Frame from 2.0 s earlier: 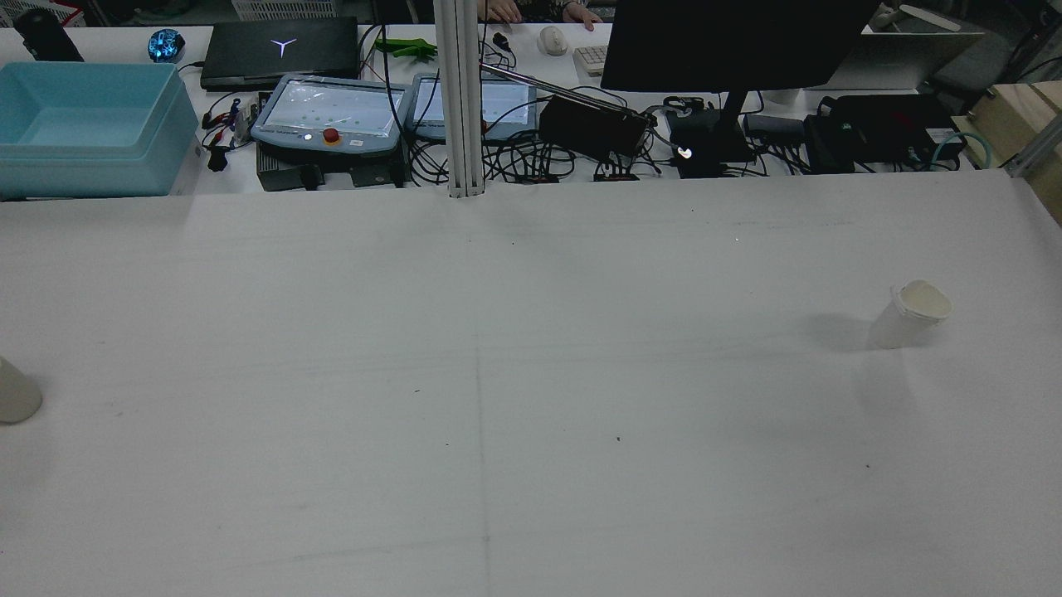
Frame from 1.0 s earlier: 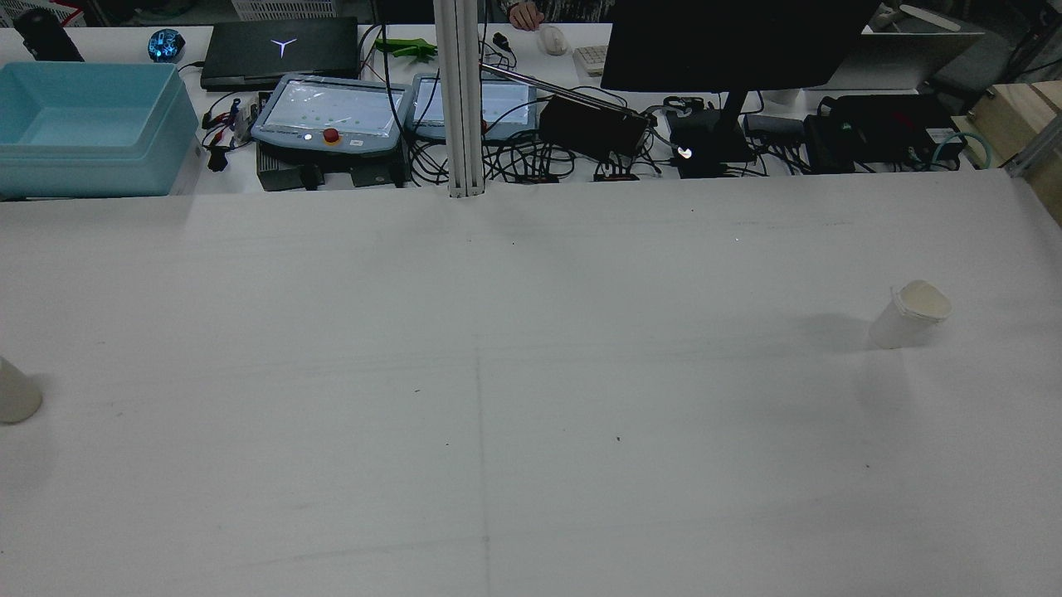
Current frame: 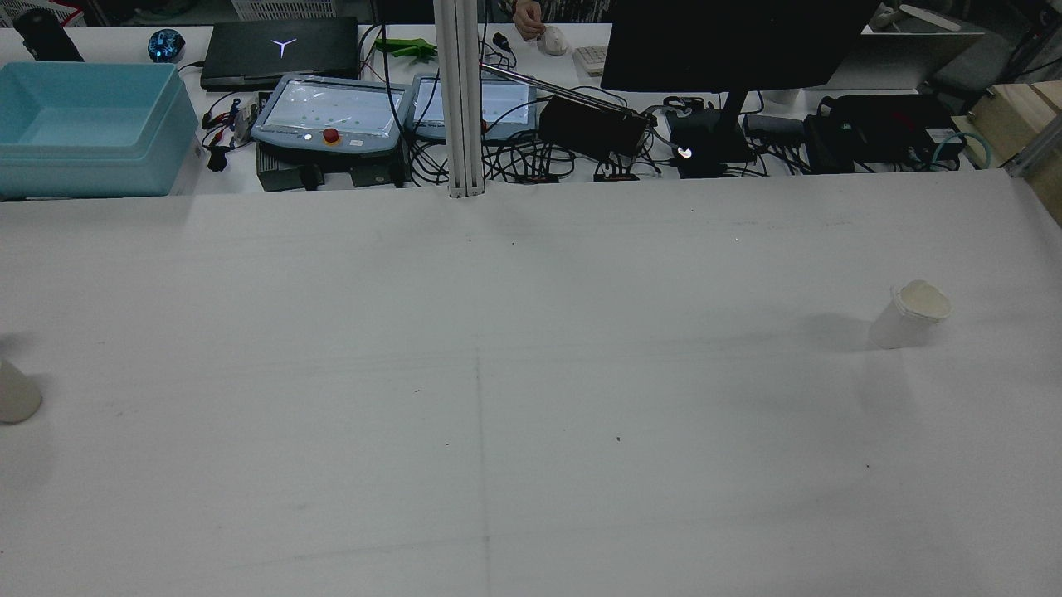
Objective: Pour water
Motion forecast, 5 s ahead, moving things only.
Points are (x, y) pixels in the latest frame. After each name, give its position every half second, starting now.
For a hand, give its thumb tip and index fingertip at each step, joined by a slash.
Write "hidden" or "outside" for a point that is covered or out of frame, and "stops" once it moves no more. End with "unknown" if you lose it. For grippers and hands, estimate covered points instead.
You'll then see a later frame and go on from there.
beige cup: (10, 390) (10, 390) (10, 390) (13, 390) (15, 388) (16, 384) (13, 372) (10, 361) stops
left robot hand: outside outside outside (0, 421)/(29, 305) (0, 421)/(35, 299) (10, 415)/(38, 298) (12, 398)/(41, 289) (14, 382)/(44, 279) (15, 371)/(46, 274) (7, 376)/(41, 275) (3, 373)/(37, 271)
right robot hand: outside outside outside outside outside outside outside outside (966, 325)/(946, 260) (945, 337)/(927, 274) (920, 343)/(902, 280)

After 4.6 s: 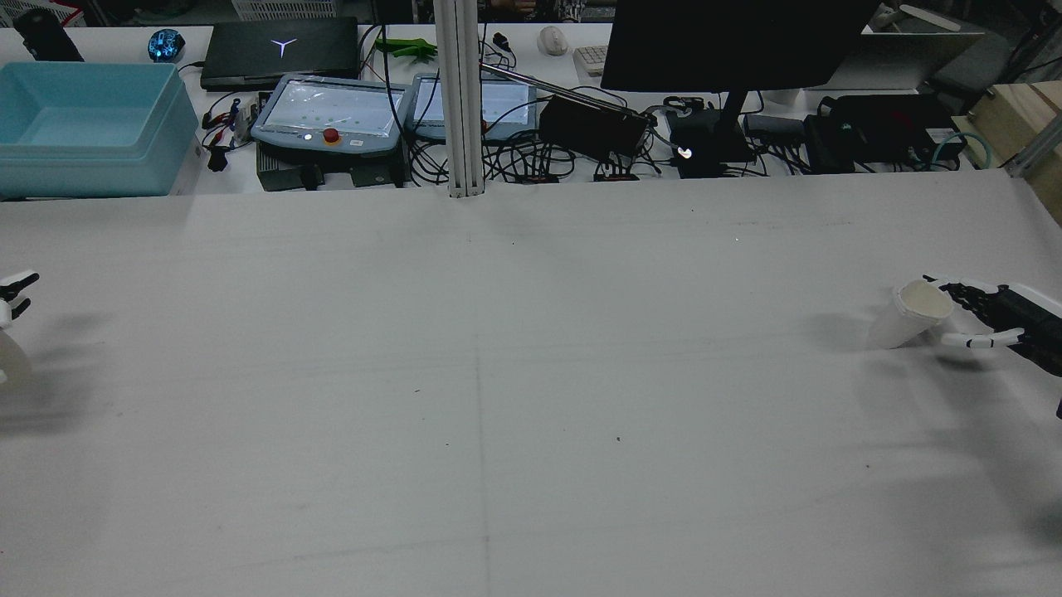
beige cup: (5, 360) (5, 357) (3, 366) (1, 376) (91, 359) (295, 353) (439, 368) (505, 378) (437, 329) (270, 338) (111, 343)
white paper cup: (909, 315) (909, 316) (895, 320) (883, 313) (862, 222) (826, 97) (696, 135) (527, 262) (697, 185) (858, 128) (937, 172)
left robot hand: (5, 376)/(40, 275) (3, 374)/(36, 271) (1, 380)/(27, 275) (0, 388)/(18, 281) (105, 382)/(136, 284) (318, 386)/(357, 302) (461, 402)/(496, 324) (526, 412)/(560, 334) (461, 360)/(496, 283) (291, 366)/(336, 285) (133, 367)/(182, 282)
right robot hand: (941, 340)/(923, 277) (914, 343)/(897, 282) (880, 343)/(869, 300) (857, 336)/(848, 302) (832, 266)/(819, 221) (789, 161)/(777, 102) (676, 195)/(655, 129) (539, 305)/(502, 238) (677, 237)/(666, 176) (811, 184)/(807, 133) (892, 216)/(890, 165)

